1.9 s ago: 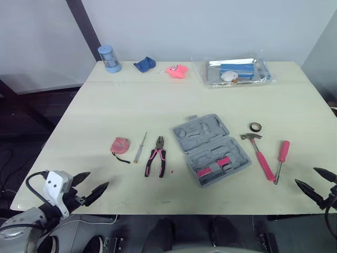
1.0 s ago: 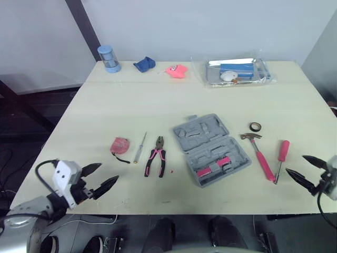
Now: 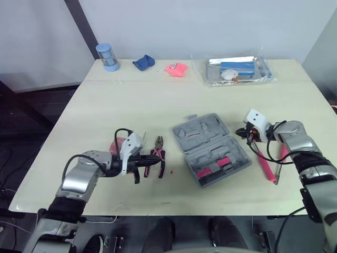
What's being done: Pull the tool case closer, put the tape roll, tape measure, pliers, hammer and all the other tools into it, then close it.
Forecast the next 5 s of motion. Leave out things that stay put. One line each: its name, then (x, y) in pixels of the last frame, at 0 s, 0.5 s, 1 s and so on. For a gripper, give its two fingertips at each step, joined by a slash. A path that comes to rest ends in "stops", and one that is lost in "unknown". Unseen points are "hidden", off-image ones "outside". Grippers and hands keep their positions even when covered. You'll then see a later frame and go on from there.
gray tool case: (211, 150) (208, 150) (206, 151) (204, 151) (202, 152) (201, 156) (201, 165) (195, 182) (194, 187) (195, 188) (196, 189)
black tape roll: hidden hidden hidden hidden hidden (249, 124) (250, 125) (252, 125) (254, 126) stops
pink tape measure: (119, 145) (116, 147) (115, 147) (112, 148) (112, 148) (112, 148) (114, 147) (116, 147) (117, 146) stops
left gripper: (160, 158)/(162, 160) (168, 158)/(170, 160) (173, 159)/(174, 161) (177, 158)/(177, 160) (178, 158)/(178, 160) (176, 158)/(177, 159) (174, 162)/(174, 164) (169, 176)/(169, 178) (167, 181)/(167, 182) stops
right gripper: (235, 131)/(235, 133) (231, 134)/(231, 135) (225, 135)/(224, 137) (223, 134)/(223, 136) (222, 136)/(222, 138) (222, 143)/(221, 145) (223, 156)/(223, 158) (223, 176)/(223, 177) (222, 181)/(222, 182) (224, 182)/(223, 183) (226, 182)/(226, 184)

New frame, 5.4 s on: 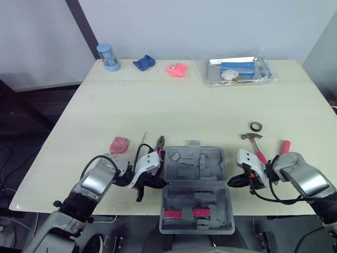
black tape roll: (256, 127) (256, 127) (256, 127) (256, 127) (256, 127) (256, 127) (255, 126) (252, 124) (251, 123) (250, 125) (243, 132)
left gripper: (168, 182)/(168, 184) (157, 177)/(158, 180) (112, 167)/(120, 173) (83, 177)/(100, 187) (105, 155)/(120, 171) (129, 144)/(143, 163) (147, 138)/(160, 160) (147, 135)/(161, 155) (147, 134)/(162, 154) (149, 136)/(162, 158) (146, 140)/(158, 164)
right gripper: (227, 183)/(227, 184) (243, 172)/(243, 174) (288, 174)/(287, 176) (321, 189)/(305, 197) (302, 149)/(285, 163) (273, 132)/(262, 143) (250, 126)/(245, 132) (247, 123)/(241, 129) (248, 121)/(244, 125) (251, 124)/(248, 128) (247, 131)/(245, 135)

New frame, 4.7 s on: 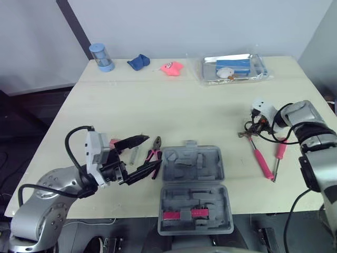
black tape roll: (250, 126) (239, 136) (205, 140) (177, 150) (170, 153) stops
left gripper: (150, 137)/(162, 160) (144, 141)/(155, 166) (131, 146)/(141, 169) (118, 152)/(132, 172) (111, 153)/(128, 172) (110, 153)/(127, 171) (110, 153)/(127, 171) (110, 151)/(126, 170) (109, 151)/(125, 169) (107, 151)/(123, 169) (102, 154)/(119, 171)
right gripper: (252, 125)/(250, 129) (243, 135)/(241, 139) (210, 139)/(208, 143) (181, 149)/(180, 152) (174, 152)/(173, 155) (174, 152)/(172, 156) (172, 151)/(169, 156) (169, 152)/(167, 157) (175, 149)/(173, 155) (195, 139)/(192, 148) (225, 138)/(218, 149)

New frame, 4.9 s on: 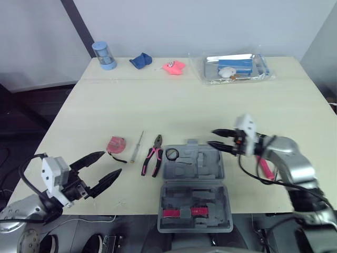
pink tape measure: (116, 145) (116, 145) (116, 145) (117, 145) (119, 145) (120, 144) (120, 144) (121, 150) (121, 165) (121, 180) (122, 185)
left gripper: (105, 152)/(122, 169) (90, 165)/(108, 178) (79, 174)/(98, 184) (90, 169)/(103, 177) (112, 157)/(117, 162) (120, 154)/(123, 159) (118, 153)/(120, 157) (115, 159)/(117, 161) (117, 176)/(119, 178) (119, 193)/(121, 195) (118, 196)/(126, 199)
right gripper: (211, 132)/(206, 142) (280, 163)/(265, 174) (314, 181)/(296, 191) (295, 171)/(282, 188) (254, 150)/(251, 179) (243, 142)/(242, 173) (240, 140)/(240, 170) (239, 140)/(239, 171) (237, 142)/(238, 173) (236, 143)/(237, 176) (234, 143)/(236, 176)

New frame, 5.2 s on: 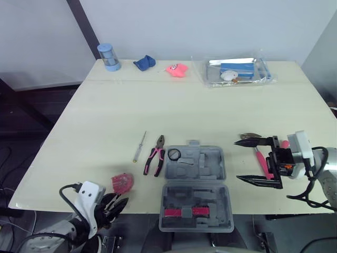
pink tape measure: (123, 183) (123, 183) (123, 183) (123, 183) (122, 183) (133, 175) (165, 158) (199, 151) (209, 152) (228, 170) (245, 188)
left gripper: (117, 193)/(128, 198) (109, 182)/(123, 197) (113, 175)/(120, 200) (118, 173)/(122, 196) (124, 172)/(128, 192) (136, 165)/(139, 185) (170, 147)/(168, 171) (204, 140)/(203, 163) (208, 140)/(207, 164) (193, 150)/(188, 181) (183, 161)/(174, 196)
right gripper: (234, 143)/(236, 176) (232, 142)/(234, 174) (229, 140)/(232, 173) (229, 143)/(233, 176) (230, 142)/(233, 176) (228, 142)/(230, 173) (223, 145)/(219, 166) (211, 153)/(204, 161) (210, 154)/(207, 155) (230, 172)/(227, 173) (249, 190)/(247, 191)

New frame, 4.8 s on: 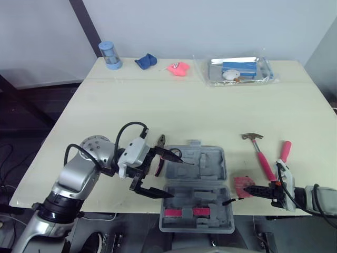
pink tape measure: (244, 187) (246, 189) (246, 189) (246, 189) (245, 188) (249, 183) (233, 161) (224, 155) (218, 155) (214, 155) (214, 155)
left gripper: (183, 162)/(174, 196) (181, 161)/(173, 197) (177, 160)/(169, 195) (176, 160)/(168, 196) (177, 159)/(168, 194) (174, 158)/(167, 193) (160, 150)/(160, 182) (154, 148)/(156, 179) (152, 148)/(154, 179) stops
right gripper: (246, 189)/(243, 189) (254, 193)/(252, 193) (257, 180)/(254, 200) (249, 178)/(248, 203) (247, 178)/(245, 199) (250, 173)/(249, 194) (235, 150)/(233, 170) (227, 146)/(225, 164) (223, 147)/(221, 162) (218, 147)/(217, 160) (213, 146)/(212, 156)

